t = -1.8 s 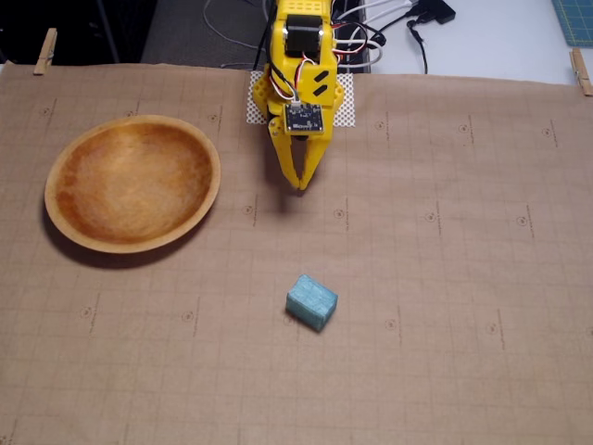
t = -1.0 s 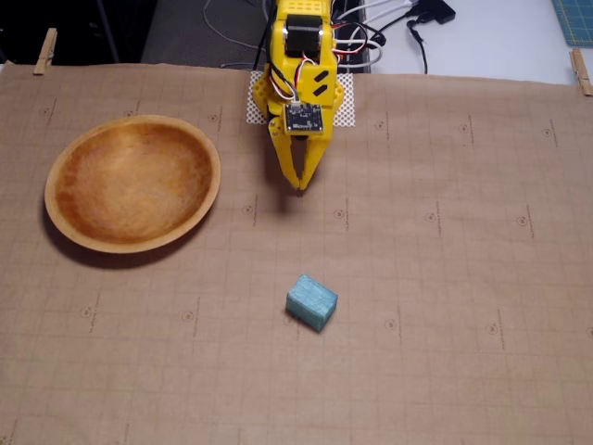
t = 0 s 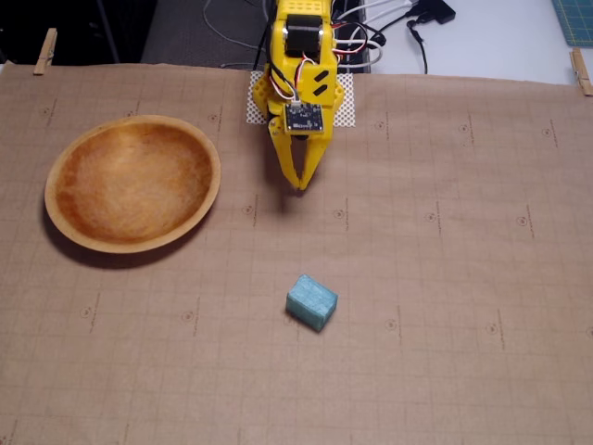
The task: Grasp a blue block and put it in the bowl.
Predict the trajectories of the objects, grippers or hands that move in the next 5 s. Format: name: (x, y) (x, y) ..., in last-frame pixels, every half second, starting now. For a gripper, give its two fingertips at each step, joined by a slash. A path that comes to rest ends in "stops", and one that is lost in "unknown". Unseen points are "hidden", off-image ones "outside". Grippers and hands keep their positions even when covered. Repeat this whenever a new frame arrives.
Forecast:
gripper: (300, 190)/(300, 190) (305, 156)/(305, 156) (306, 170)/(306, 170) (305, 195)/(246, 193) (328, 193)/(220, 196) (339, 223)/(238, 236) (333, 241)/(240, 260) (330, 254)/(239, 270) (338, 285)/(246, 297) (342, 302)/(250, 313) (343, 313)/(252, 324)

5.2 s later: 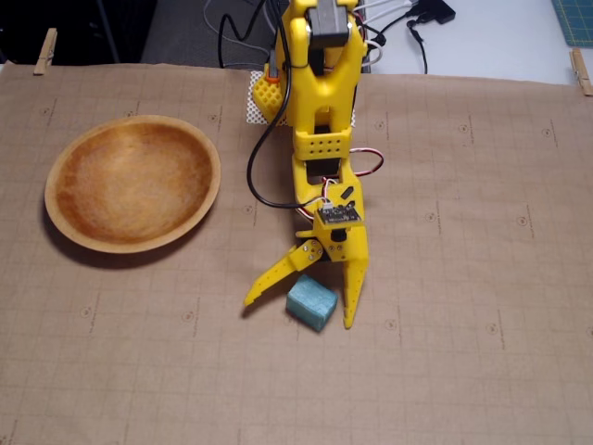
blue block: (311, 302) (311, 302) (311, 302) (313, 303) (316, 303) (320, 304) (325, 305) (329, 302) (326, 284) (303, 254) (276, 246)
gripper: (344, 316)/(252, 327) (345, 317)/(252, 328) (343, 310)/(251, 321) (342, 304)/(251, 315) (344, 311)/(263, 321) (346, 320)/(291, 327) (346, 323)/(307, 327) (346, 323)/(311, 327) (352, 301)/(317, 305) (346, 261)/(308, 264) (282, 256)/(245, 251)

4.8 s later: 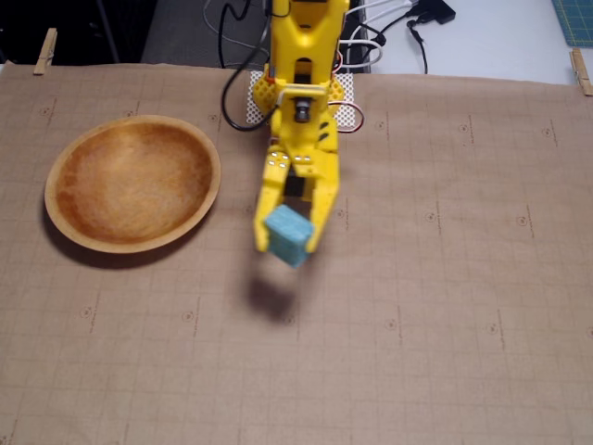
blue block: (289, 235) (258, 262) (193, 252) (141, 219) (136, 213) (130, 208) (125, 202) stops
gripper: (309, 256)/(271, 255) (273, 285)/(236, 280) (202, 280)/(165, 267) (144, 246)/(115, 227) (159, 248)/(131, 231) (137, 226)/(112, 207) (132, 227)/(109, 208) (120, 235)/(96, 215) (125, 234)/(82, 201) (133, 239)/(85, 209) (158, 224)/(102, 197)

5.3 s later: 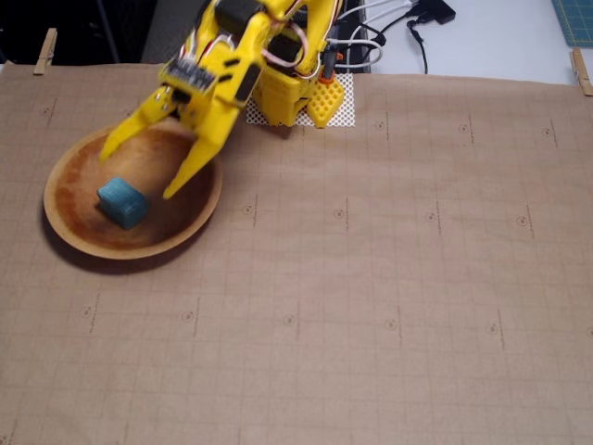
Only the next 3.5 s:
gripper: (163, 196)/(104, 166) (203, 158)/(139, 129) (249, 132)/(223, 124) (284, 140)/(284, 140) (298, 181)/(298, 181) (300, 203)/(300, 203) (300, 194)/(300, 194) (300, 190)/(300, 190)

